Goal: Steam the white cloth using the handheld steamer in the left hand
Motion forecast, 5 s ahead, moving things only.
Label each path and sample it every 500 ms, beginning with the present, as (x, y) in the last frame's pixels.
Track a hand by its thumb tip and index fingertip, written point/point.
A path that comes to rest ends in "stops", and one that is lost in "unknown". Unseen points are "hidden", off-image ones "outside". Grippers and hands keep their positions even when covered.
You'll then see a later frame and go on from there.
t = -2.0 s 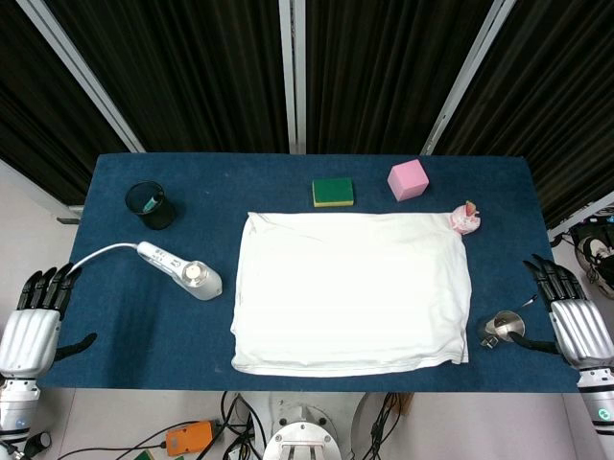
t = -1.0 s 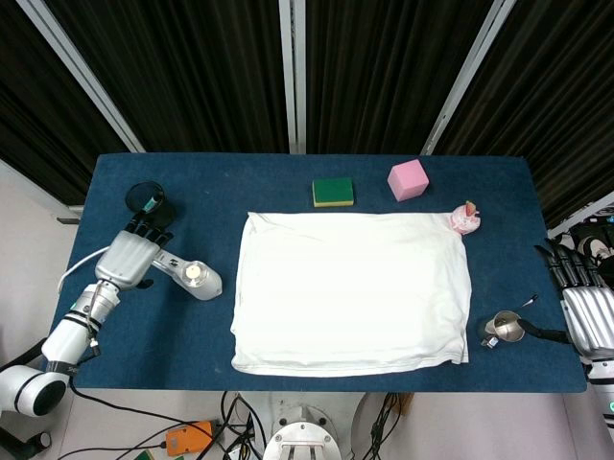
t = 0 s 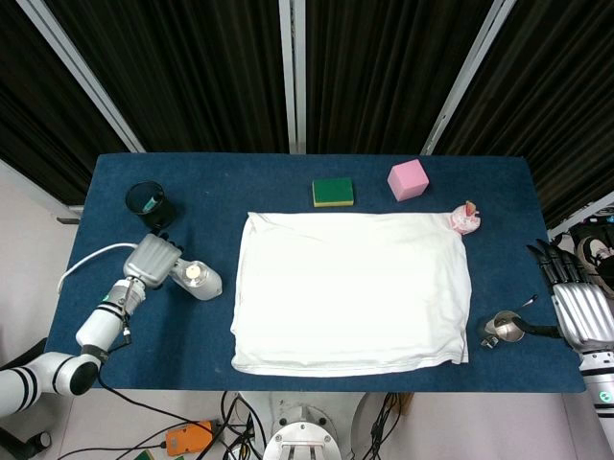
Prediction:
white handheld steamer: (184, 273) (184, 273) (182, 277) (182, 279) (180, 273) (206, 268) (255, 273) (284, 282) (281, 272) (261, 255) (289, 266)
left robot hand: (163, 284)/(181, 249) (166, 286)/(182, 257) (168, 289)/(183, 264) (170, 290)/(183, 265) (168, 286)/(178, 259) (194, 284)/(201, 254) (242, 285)/(253, 261) (269, 291)/(284, 272) (267, 282)/(281, 263) (250, 268)/(261, 248) (275, 278)/(288, 257)
right robot hand: (512, 318)/(527, 245) (514, 319)/(530, 245) (514, 319)/(531, 247) (514, 319)/(531, 246) (514, 319)/(531, 246) (490, 327)/(490, 260) (442, 356)/(405, 305) (426, 361)/(388, 314) stops

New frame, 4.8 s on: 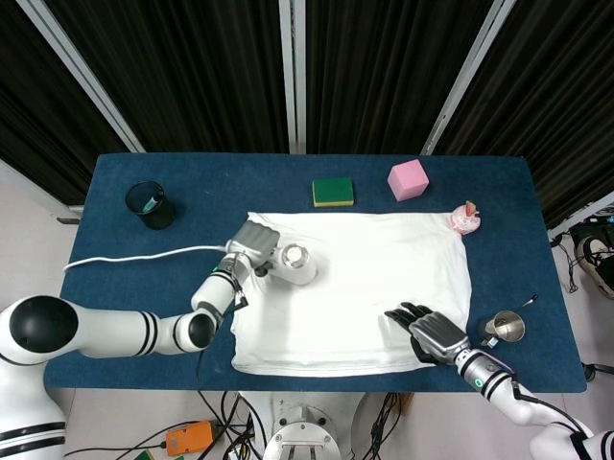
white handheld steamer: (276, 262) (308, 273) (275, 263) (253, 260) (275, 286) (280, 294) (252, 276) (215, 259) (195, 262) (190, 263) (190, 263)
left robot hand: (263, 274)/(273, 254) (294, 283)/(309, 263) (263, 275)/(276, 254) (241, 274)/(253, 252) (261, 297)/(276, 277) (266, 304)/(281, 284) (241, 288)/(253, 266) (202, 275)/(213, 253) (186, 277)/(191, 251) (180, 283)/(188, 238) (173, 285)/(178, 221)
right robot hand: (422, 360)/(384, 312) (422, 359)/(384, 311) (422, 359)/(384, 311) (422, 358)/(384, 310) (422, 357)/(384, 310) (422, 357)/(384, 308) (421, 356)/(383, 308) (423, 356)/(386, 307) (441, 316)/(410, 280) (456, 305)/(430, 268) (475, 302)/(451, 260)

